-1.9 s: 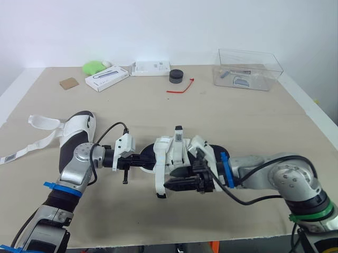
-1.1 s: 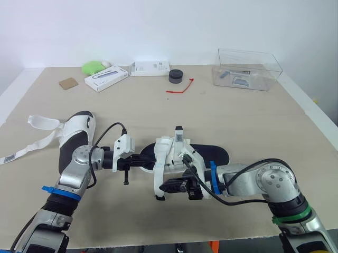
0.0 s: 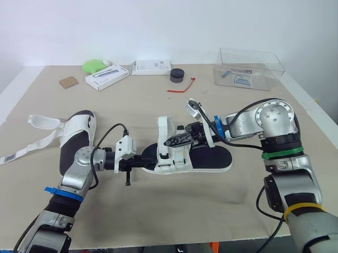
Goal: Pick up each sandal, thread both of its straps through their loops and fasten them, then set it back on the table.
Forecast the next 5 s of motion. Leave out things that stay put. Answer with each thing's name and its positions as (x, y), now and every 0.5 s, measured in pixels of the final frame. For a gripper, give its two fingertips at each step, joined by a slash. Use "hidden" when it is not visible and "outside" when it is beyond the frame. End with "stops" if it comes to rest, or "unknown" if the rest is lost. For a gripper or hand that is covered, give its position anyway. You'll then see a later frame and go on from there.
right gripper: (164, 144)/(166, 143) (162, 151)/(164, 150) (161, 152)/(163, 151) (163, 152)/(166, 151) (162, 147)/(164, 145) (160, 141)/(163, 138) (159, 143)/(162, 138) (164, 159)/(168, 146) (169, 174)/(173, 154) (162, 185)/(170, 167) (163, 179)/(167, 173)

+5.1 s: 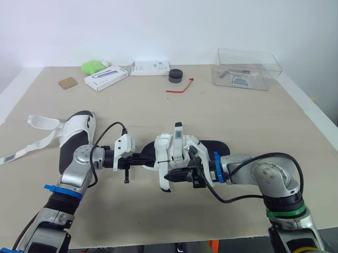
right gripper: (164, 177)/(167, 174) (163, 188)/(166, 185) (175, 186)/(176, 163) (173, 179)/(163, 155) (169, 176)/(159, 161) (163, 156)/(161, 149) (160, 142)/(163, 140) (162, 137)/(164, 134) (162, 135)/(166, 125) (151, 123)/(152, 121) (158, 130)/(160, 127)

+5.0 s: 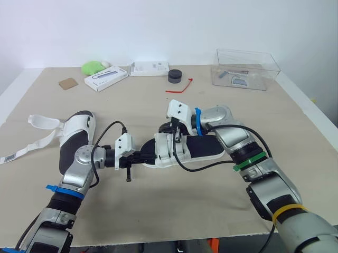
black and white strap sandal: (182, 148) (183, 149) (176, 148) (169, 148) (180, 145) (228, 126) (240, 129) (238, 129) (236, 129) (238, 129) (239, 129)
left gripper: (157, 158)/(157, 155) (157, 160)/(156, 149) (155, 167)/(151, 146) (153, 172)/(147, 142) (155, 168)/(149, 139) (160, 162)/(154, 135) (165, 161)/(160, 134) (159, 150)/(148, 129) (154, 139)/(137, 124) (126, 132)/(99, 126) (108, 130)/(76, 128)
right gripper: (158, 130)/(160, 127) (202, 122)/(210, 103) (186, 131)/(190, 118) (172, 138)/(174, 131) (185, 135)/(187, 131) (242, 125)/(245, 120) (250, 128)/(254, 124) (212, 129)/(216, 115) (174, 130)/(177, 106) (168, 139)/(169, 115) (164, 144)/(164, 120)

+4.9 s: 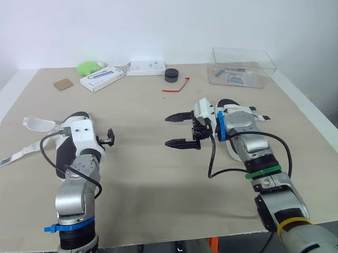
black and white strap sandal: (70, 143) (70, 143) (70, 142) (76, 139) (135, 145) (148, 154) (148, 158) (148, 162) (148, 160) (147, 159) (145, 160)
left gripper: (110, 129)/(78, 126) (100, 134)/(68, 133) (107, 130)/(74, 128) (94, 130)/(84, 129) (148, 151)/(142, 141) (154, 167)/(150, 156) (153, 171)/(149, 160) (153, 176)/(149, 163) (152, 192)/(143, 166) (141, 184)/(132, 160) (142, 162)/(132, 144)
right gripper: (164, 144)/(164, 120) (165, 143)/(165, 120) (164, 143)/(165, 120) (164, 140)/(166, 118) (165, 137)/(168, 114) (170, 138)/(172, 116) (173, 141)/(175, 119) (176, 143)/(177, 122) (182, 149)/(182, 147) (173, 157)/(174, 155) (175, 158)/(176, 158)

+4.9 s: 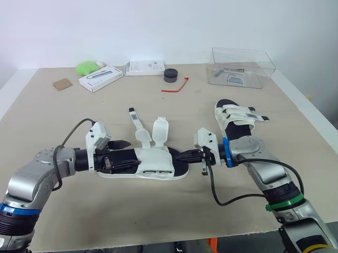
left gripper: (142, 162)/(132, 144) (142, 161)/(133, 144) (148, 145)/(143, 140) (155, 131)/(152, 133) (158, 127)/(156, 129) (159, 133)/(157, 134) (160, 139)/(159, 140) (156, 143)/(155, 145) (154, 145)/(153, 147) (154, 138)/(151, 144) (143, 126)/(139, 144)
right gripper: (175, 158)/(176, 157) (174, 161)/(175, 162) stops

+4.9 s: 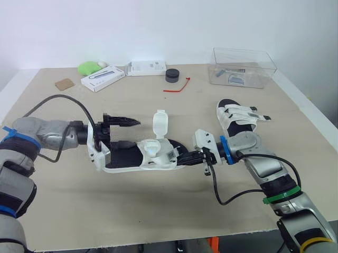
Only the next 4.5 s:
left gripper: (141, 123)/(137, 144) (150, 140)/(148, 141) (157, 156)/(157, 139) (159, 164)/(159, 145) (161, 172)/(161, 152) (164, 176)/(164, 157) (167, 168)/(166, 157) (164, 153)/(162, 153) (157, 144)/(153, 154) (149, 136)/(143, 155)

